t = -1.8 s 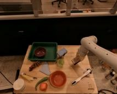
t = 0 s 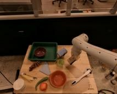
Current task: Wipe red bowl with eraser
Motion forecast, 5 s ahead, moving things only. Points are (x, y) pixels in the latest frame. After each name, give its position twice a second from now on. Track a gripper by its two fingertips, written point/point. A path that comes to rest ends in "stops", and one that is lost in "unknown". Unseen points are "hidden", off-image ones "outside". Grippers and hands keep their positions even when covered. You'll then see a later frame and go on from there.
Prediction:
wooden block eraser: (72, 61) (70, 61) (69, 61) (68, 62) (67, 62) (66, 63) (65, 63) (63, 63) (63, 63) (62, 65) (62, 68)
light green cup: (61, 63) (60, 63) (60, 63) (60, 63) (60, 63) (59, 63) (59, 63) (58, 62) stops
robot's right gripper: (74, 58)/(74, 57) (73, 58)/(73, 58) (72, 59)/(71, 58) (71, 59)/(70, 59) (69, 59)/(68, 59) (68, 60)/(67, 59) (66, 60)/(66, 59) (65, 60)/(64, 60) (64, 60)/(64, 59) (64, 61)/(63, 61) (63, 63)/(63, 63)

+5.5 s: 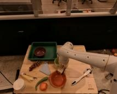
wooden block eraser: (62, 70) (60, 73) (57, 76) (56, 79) (57, 83) (60, 84) (62, 81) (60, 77) (59, 82) (60, 86) (63, 84)
red bowl: (58, 79) (58, 79) (60, 81) (60, 82) stops
robot's right gripper: (63, 66)/(62, 66) (61, 70)/(60, 69) (57, 72)/(56, 72) (56, 75)/(55, 75) (57, 79)/(56, 79) (61, 80)/(60, 79) (64, 76)/(63, 76) (61, 73)/(61, 73) (58, 76)/(57, 75) (60, 82)/(60, 82) (65, 80)/(64, 80)

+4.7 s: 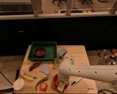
wooden block eraser: (62, 87) (64, 82) (62, 80) (60, 81) (61, 83) (64, 81) (62, 77) (59, 80) (60, 83) (63, 81) (62, 79)
robot's right gripper: (62, 82)/(62, 82) (66, 77)/(65, 77) (63, 74)/(63, 74) (60, 77)/(59, 77) (62, 80)/(61, 80) (65, 77)/(65, 77) (63, 73)/(62, 73) (59, 76)/(58, 76) (60, 80)/(60, 79) (64, 78)/(63, 77) (62, 75)/(62, 75)

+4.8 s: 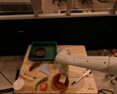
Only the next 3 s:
wooden block eraser: (63, 79) (60, 78) (59, 81) (61, 82) (62, 80) (61, 80) (61, 80)
robot's right gripper: (63, 75)/(63, 75) (60, 75)/(59, 75) (59, 78)/(58, 78) (61, 79)/(60, 78) (63, 77)/(62, 76) (61, 76)/(61, 76) (61, 77)/(60, 76)

